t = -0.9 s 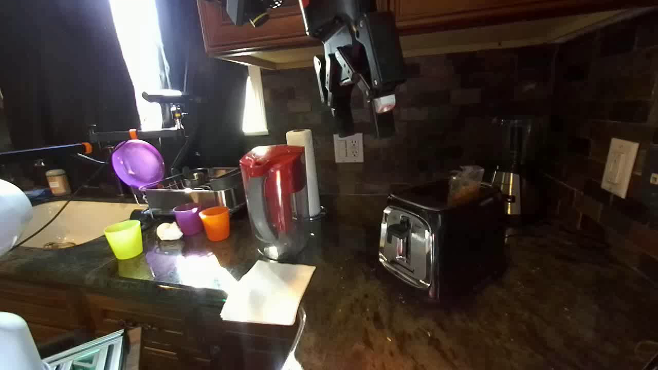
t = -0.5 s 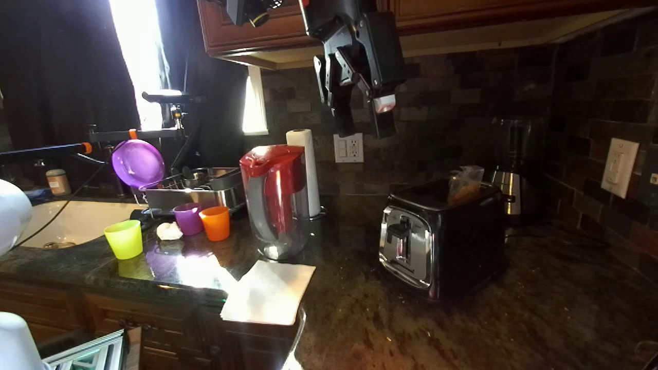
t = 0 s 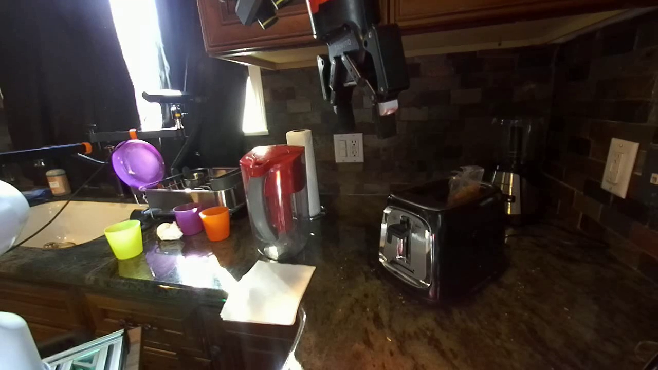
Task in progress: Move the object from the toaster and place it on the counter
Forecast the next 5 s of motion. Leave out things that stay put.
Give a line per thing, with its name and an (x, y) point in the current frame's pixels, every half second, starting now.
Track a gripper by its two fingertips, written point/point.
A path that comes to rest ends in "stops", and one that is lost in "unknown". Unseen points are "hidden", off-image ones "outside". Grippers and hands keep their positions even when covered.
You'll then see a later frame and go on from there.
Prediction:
clear plastic bag of colorful pieces: (461, 201) (461, 201) (461, 201) (461, 201) (461, 201) (460, 201) (459, 201) (454, 189) (452, 162) (419, 159) (386, 155)
gripper: (385, 138)/(349, 133) (431, 139)/(390, 134) (469, 150)/(425, 146) (472, 166)/(433, 157) (479, 166)/(442, 156) (480, 172)/(455, 165) (471, 172)/(467, 171) (466, 163)/(466, 163) (464, 129)/(464, 129) (451, 96)/(451, 96) (417, 103)/(417, 103)

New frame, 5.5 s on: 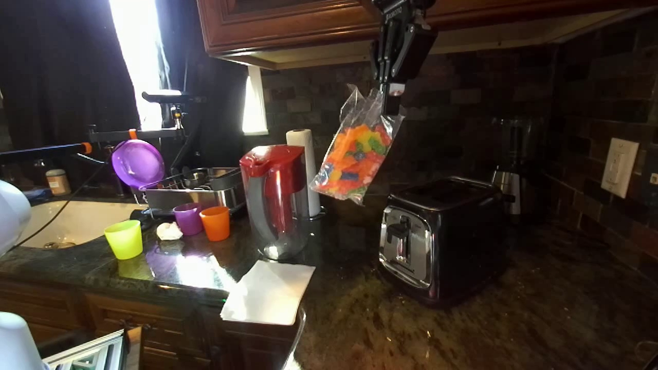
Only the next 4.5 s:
clear plastic bag of colorful pieces: (356, 151) (357, 219) (365, 281) (381, 326) (392, 346) (401, 355) (415, 356) (426, 366) stops
gripper: (389, 116)/(388, 116) (389, 172)/(388, 172) (410, 244)/(409, 243) (415, 290)/(415, 290) (430, 316)/(430, 314) (434, 325)/(424, 301) (442, 314)/(422, 269) (448, 273)/(423, 234) (436, 237)/(396, 207) (445, 204)/(391, 184)

